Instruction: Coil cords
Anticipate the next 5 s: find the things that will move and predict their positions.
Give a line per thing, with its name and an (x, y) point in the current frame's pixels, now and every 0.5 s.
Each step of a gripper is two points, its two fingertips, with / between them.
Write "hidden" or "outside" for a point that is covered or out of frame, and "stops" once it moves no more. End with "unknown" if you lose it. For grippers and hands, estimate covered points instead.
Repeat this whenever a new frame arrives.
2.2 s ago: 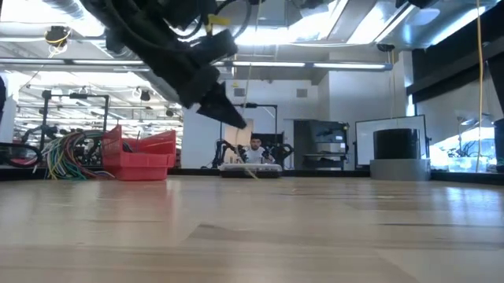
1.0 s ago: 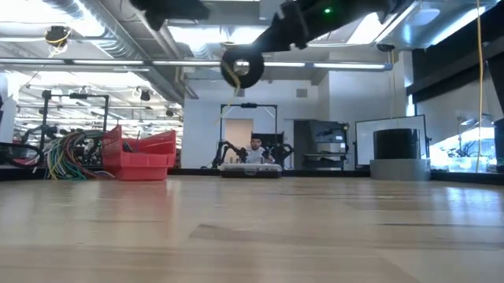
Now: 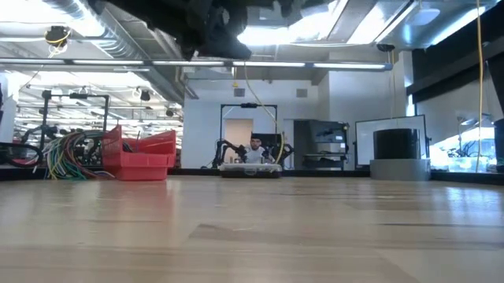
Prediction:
black spool: (226, 16) (239, 2) hidden hidden hidden (270, 7) (261, 30) (247, 21) (234, 13) (223, 6) (224, 13)
yellow cord: (257, 83) (253, 83) (251, 73) (246, 60) (236, 31) (235, 17) (235, 20) (236, 18) (237, 16) stops
robot's left gripper: (249, 64)/(249, 64) (249, 63)/(249, 63) (247, 68)/(247, 68) (246, 70)/(246, 70) (227, 43)/(227, 43) outside outside outside (249, 9)/(249, 9) (250, 27)/(251, 27) outside
robot's right gripper: outside outside outside outside outside outside (260, 16)/(260, 16) (234, 25)/(234, 25) (223, 7)/(223, 7) outside outside

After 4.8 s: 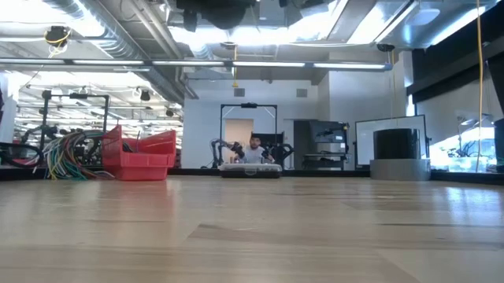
black spool: (223, 7) (227, 21) (230, 12) (243, 52) (256, 92) (267, 131) (271, 153) (272, 159) (274, 163) (268, 162) (262, 158)
yellow cord: (237, 9) (239, 17) (251, 22) (254, 57) (256, 92) (260, 128) (262, 150) (262, 156) (264, 159) (263, 156) (260, 154)
robot's left gripper: (254, 4)/(255, 3) outside (265, 22)/(265, 22) (257, 51)/(257, 51) (237, 94)/(238, 94) (236, 135)/(236, 135) (238, 152)/(238, 153) (240, 153)/(241, 153) (233, 155)/(234, 159) (256, 129)/(257, 133) (252, 137)/(253, 139)
robot's right gripper: outside (230, 5)/(230, 5) outside outside (264, 23)/(264, 23) (286, 122)/(286, 122) (289, 149)/(289, 149) (290, 150)/(290, 150) (291, 151)/(291, 151) (286, 149)/(286, 149) (279, 145)/(279, 145)

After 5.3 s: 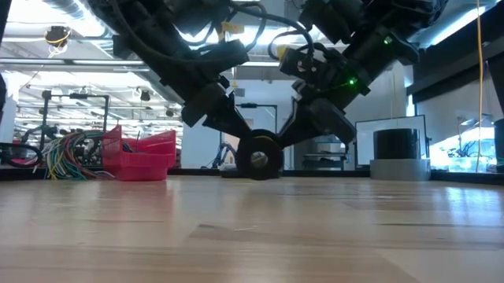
black spool: (259, 156) (260, 157) (238, 113) (227, 78) (223, 49) (225, 42) (227, 47) (229, 39) (215, 56) (204, 76) (209, 70)
yellow cord: (258, 153) (259, 155) (248, 131) (247, 105) (251, 76) (249, 68) (240, 50) (251, 51) (236, 48) (221, 56) (226, 81)
robot's left gripper: (252, 138)/(252, 138) (249, 144)/(249, 144) (233, 115)/(233, 115) (216, 37)/(216, 37) (212, 35)/(212, 35) (214, 30)/(214, 30) (215, 35)/(215, 35) (219, 20)/(219, 20) (204, 48)/(204, 48) (193, 66)/(193, 66) (202, 56)/(203, 56)
robot's right gripper: (276, 143)/(276, 143) (268, 136)/(268, 135) (269, 127)/(270, 125) (284, 68)/(284, 64) (259, 60)/(261, 60) (254, 63)/(257, 62) (246, 27)/(247, 27) (264, 70)/(264, 70) (295, 14)/(295, 14) outside (280, 56)/(282, 54)

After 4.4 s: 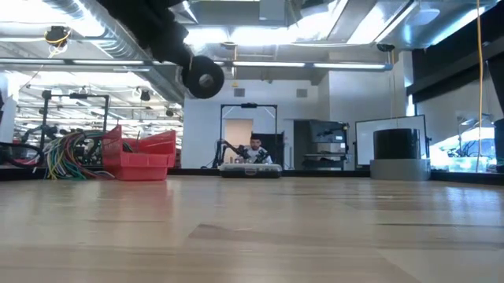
black spool: (203, 78) (208, 71) (213, 65) (217, 56) (222, 43) (226, 31) (232, 22) (237, 15) (243, 7) (231, 20) (222, 54)
yellow cord: (220, 51) (225, 76) (230, 101) (236, 111) (244, 100) (253, 89) (264, 93) (276, 100) (288, 108) (292, 104) (294, 106)
robot's left gripper: (195, 65)/(195, 65) (198, 60)/(198, 60) (205, 50)/(205, 50) (211, 32)/(211, 32) (215, 14)/(215, 14) (215, 14)/(215, 14) (215, 14)/(215, 14) (221, 21)/(221, 21) outside (218, 9)/(218, 9) (212, 46)/(212, 46)
robot's right gripper: outside (274, 34)/(275, 34) (302, 89)/(301, 85) (296, 57)/(299, 50) (280, 66)/(282, 64) (264, 46)/(262, 52) (260, 40)/(259, 44) (247, 0)/(247, 1) (272, 56)/(272, 56) (299, 60)/(299, 60) outside

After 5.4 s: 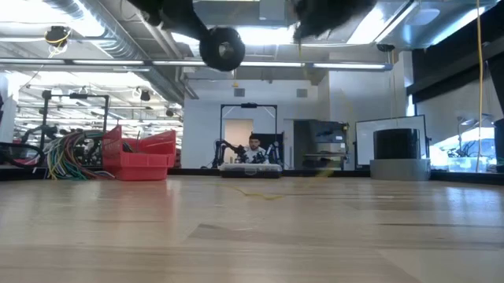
black spool: (223, 49) (215, 44) (208, 40) (203, 47) (201, 47) (201, 44) (205, 41) (222, 28) (210, 27) (184, 55) (185, 63)
yellow cord: (298, 117) (302, 119) (306, 121) (279, 122) (270, 132) (276, 141) (275, 142) (264, 143) (276, 145) (281, 131) (281, 124)
robot's left gripper: (211, 39)/(211, 39) (206, 13)/(207, 13) (198, 24)/(198, 24) (195, 33)/(195, 33) (195, 34)/(195, 34) (196, 33)/(195, 33) (196, 34)/(196, 34) (212, 22)/(212, 22) (201, 14)/(201, 14) (173, 52)/(173, 52) (171, 64)/(171, 64)
robot's right gripper: (295, 36)/(294, 36) (323, 104)/(323, 104) (325, 86)/(325, 85) (299, 96)/(300, 96) (276, 76)/(278, 77) (247, 71)/(248, 71) (248, 42)/(248, 42) (240, 33)/(240, 33) (279, 66)/(279, 66) (302, 45)/(302, 45) outside

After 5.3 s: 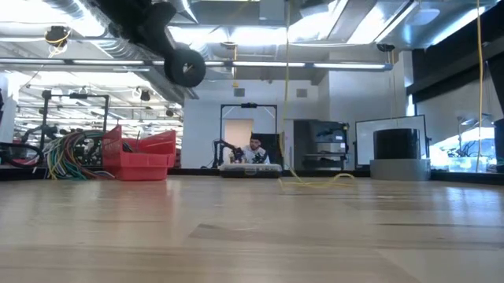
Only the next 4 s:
black spool: (185, 68) (188, 62) (191, 56) (200, 49) (211, 42) (218, 33) (222, 23) (226, 13) (210, 24)
yellow cord: (281, 119) (281, 132) (279, 147) (277, 154) (278, 155) (279, 156) (280, 157) (282, 158) (291, 155)
robot's left gripper: (175, 59)/(176, 59) (177, 54)/(177, 54) (180, 46)/(180, 46) (187, 37)/(187, 37) (203, 32)/(203, 32) (204, 32)/(204, 32) (211, 23)/(211, 23) (215, 5)/(215, 5) (195, 11)/(195, 11)
robot's right gripper: outside (319, 36)/(313, 42) (318, 50)/(319, 45) (249, 29)/(254, 32) (244, 26)/(249, 29) (247, 28)/(247, 28) outside (227, 63)/(227, 63) (279, 68)/(279, 68)

